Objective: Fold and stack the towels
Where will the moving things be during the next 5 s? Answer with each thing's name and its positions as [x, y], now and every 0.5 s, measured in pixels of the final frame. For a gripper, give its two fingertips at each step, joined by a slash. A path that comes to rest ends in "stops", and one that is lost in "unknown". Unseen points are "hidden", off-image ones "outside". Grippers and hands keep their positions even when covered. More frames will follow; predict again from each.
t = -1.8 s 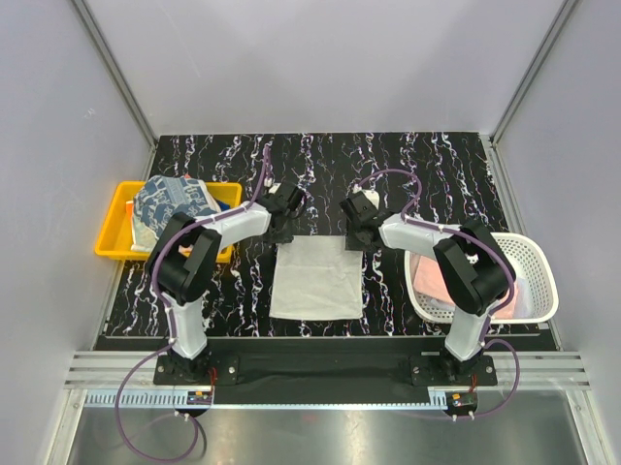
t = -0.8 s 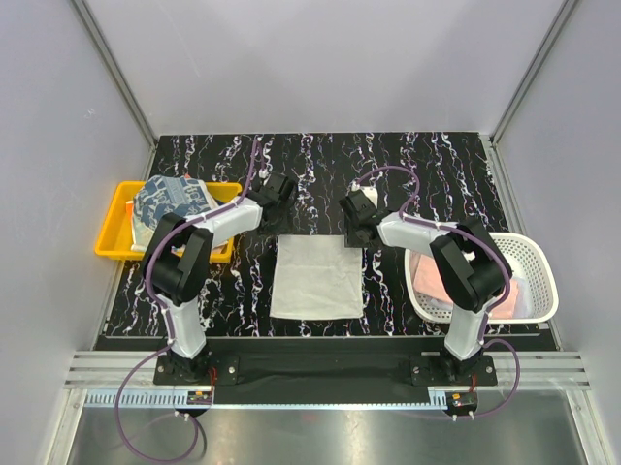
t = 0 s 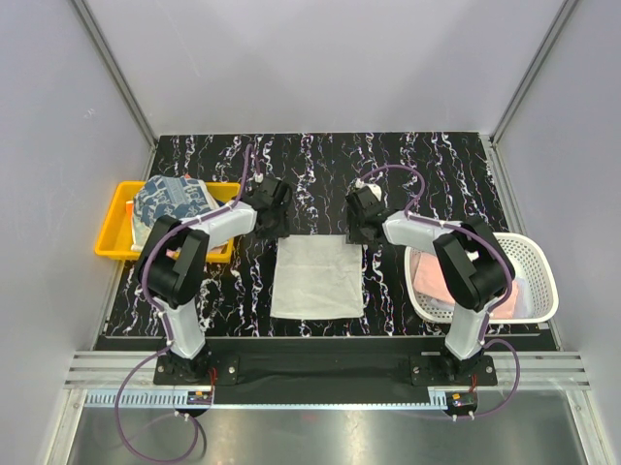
light grey towel: [317, 278] [316, 276] [314, 269] [313, 249] [312, 242] stops
robot's left gripper: [271, 236]/[284, 236] [273, 237]/[282, 236] [276, 231]/[278, 231] [277, 200]/[277, 200] [277, 201]/[277, 201] [280, 205]/[280, 205] [276, 204]/[276, 204] stops
robot's right gripper: [350, 239]/[364, 239] [354, 238]/[359, 238] [352, 232]/[353, 232] [354, 205]/[354, 205] [356, 208]/[357, 208] [355, 208]/[360, 208] [342, 233]/[344, 233] [347, 231]/[351, 232] [352, 197]/[359, 199] [350, 204]/[358, 205] [349, 198]/[357, 200]

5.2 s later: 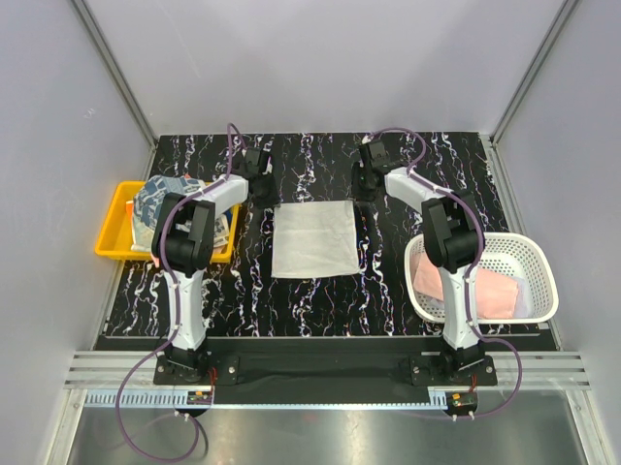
light grey towel: [314, 240] [314, 239] [314, 239] [311, 237] [311, 236] [311, 239] [311, 242] [311, 245] [311, 248] [311, 251] [311, 253]
robot's left gripper: [274, 206]/[279, 205] [274, 205]/[280, 203] [274, 203]/[277, 202] [277, 199]/[277, 199] [278, 192]/[278, 192] [275, 204]/[275, 204] [271, 219]/[271, 219] [270, 231]/[270, 231] [269, 242]/[269, 242] [267, 255]/[269, 255] [277, 236]/[279, 235]
robot's right gripper: [348, 197]/[356, 198] [349, 199]/[353, 200] [351, 200]/[352, 200] [352, 200]/[352, 200] [355, 194]/[355, 194] [356, 204]/[356, 204] [351, 227]/[351, 227] [354, 240]/[354, 240] [354, 250]/[354, 250] [353, 261]/[356, 262] [357, 251]/[363, 252]

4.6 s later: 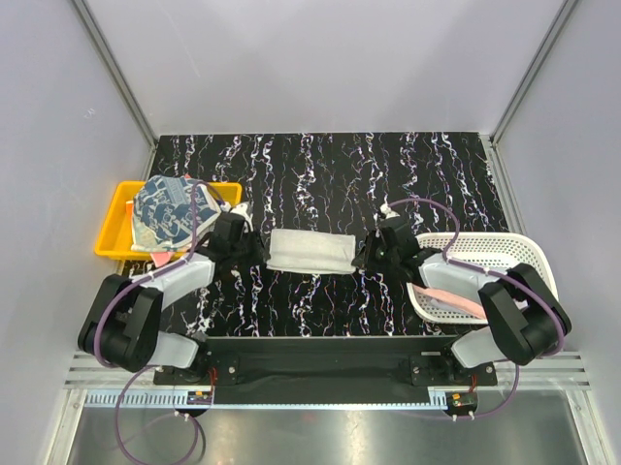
light grey towel: [311, 252] [311, 254] [311, 256] [310, 256] [309, 256] [309, 256] [308, 255] [337, 265] [390, 275] [427, 268] [441, 274]
robot's left gripper: [264, 256]/[269, 255] [285, 234]/[287, 234] [280, 259]/[280, 259] [284, 251]/[294, 251] [342, 252]/[358, 253] [328, 258]/[348, 258] [335, 257]/[335, 257] [355, 278]/[355, 278] [426, 264]/[427, 264] [461, 268]/[461, 268] [477, 271]/[477, 271]
robot's right gripper: [353, 262]/[357, 263] [352, 247]/[358, 248] [348, 271]/[354, 272] [359, 245]/[373, 249] [416, 207]/[434, 213] [419, 221]/[438, 226] [419, 224]/[437, 229] [426, 222]/[445, 227] [438, 223]/[457, 227] [453, 221]/[472, 226] [455, 222]/[474, 227]

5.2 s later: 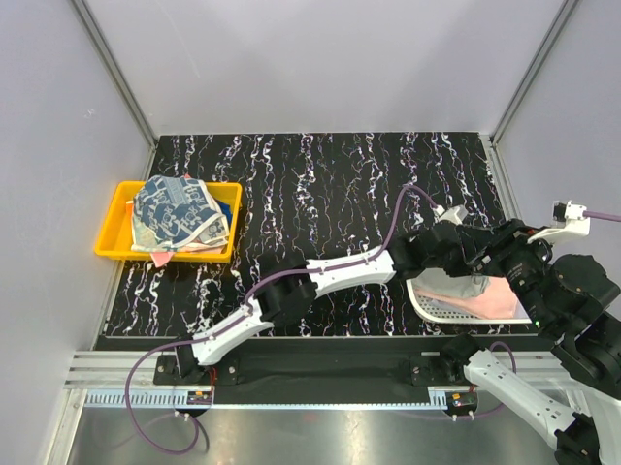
light grey towel: [450, 276] [458, 280] stops
blue patterned towel: [176, 210] [176, 210] [176, 210] [176, 210] [176, 210] [177, 210] [178, 210] [179, 209] [195, 199] [268, 200] [290, 221]
robot's left gripper: [488, 270]/[488, 270] [486, 275]/[503, 273] [450, 268]/[467, 267] [295, 201]/[316, 193] [182, 235]/[201, 219] [186, 233]/[190, 230] [185, 232]/[193, 225] [188, 228]/[188, 228] [201, 184]/[201, 184] [279, 176]/[279, 176] [305, 182]/[305, 182]
robot's right gripper: [455, 223]/[474, 227] [454, 224]/[473, 228] [450, 222]/[469, 227] [398, 215]/[419, 218] [360, 225]/[379, 227] [360, 228]/[379, 231] [360, 230]/[379, 232] [360, 229]/[379, 231] [360, 229]/[379, 231] [361, 217]/[381, 219] [345, 230]/[370, 228]

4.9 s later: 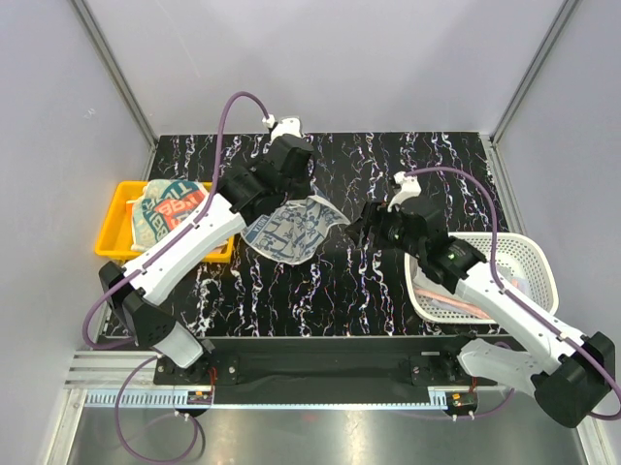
blue patterned towel: [290, 222] [291, 216] [295, 215] [332, 210] [313, 227] [308, 238] [311, 241] [311, 241] [315, 252] [316, 256] [317, 258]
robot's left gripper: [304, 183]/[304, 183] [308, 178]/[308, 178] [307, 179]/[307, 179] [291, 168]/[291, 168] [285, 143]/[285, 143] [268, 165]/[287, 157] [281, 190]/[297, 186] [274, 262]/[286, 261] [283, 284]/[294, 282] [281, 262]/[297, 258] [293, 203]/[306, 204]
robot's right gripper: [346, 229]/[371, 228] [336, 218]/[361, 211] [346, 204]/[346, 204] [363, 169]/[363, 169] [359, 149]/[359, 149] [346, 155]/[361, 156] [354, 177]/[375, 181] [332, 262]/[349, 262] [341, 277]/[358, 278] [344, 256]/[362, 257] [352, 217]/[361, 218]

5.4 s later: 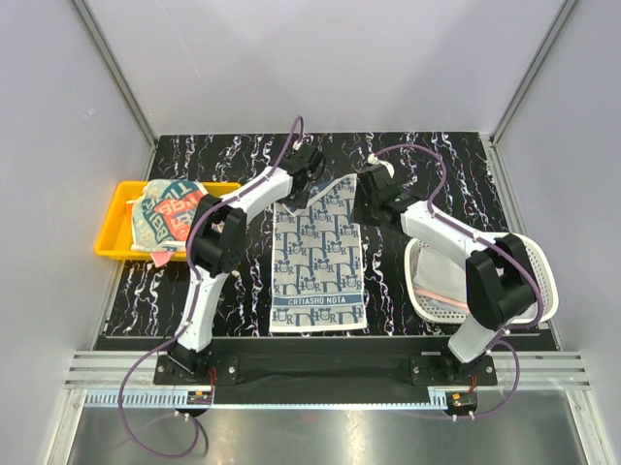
robot's left gripper: [283, 203]/[296, 207] [286, 209]/[298, 212] [289, 210]/[299, 213] [292, 211]/[295, 212] [293, 206]/[293, 206] [296, 202]/[296, 202] [296, 208]/[296, 208] [296, 208]/[296, 208] [286, 202]/[286, 202] [277, 213]/[280, 213] [285, 224]/[295, 224]
robot's right gripper: [351, 217]/[360, 218] [349, 219]/[358, 221] [349, 219]/[357, 221] [350, 219]/[359, 220] [354, 200]/[364, 202] [347, 170]/[360, 175] [344, 169]/[356, 174] [351, 174]/[351, 174] [359, 184]/[359, 184] [359, 183]/[359, 183] [356, 194]/[356, 194]

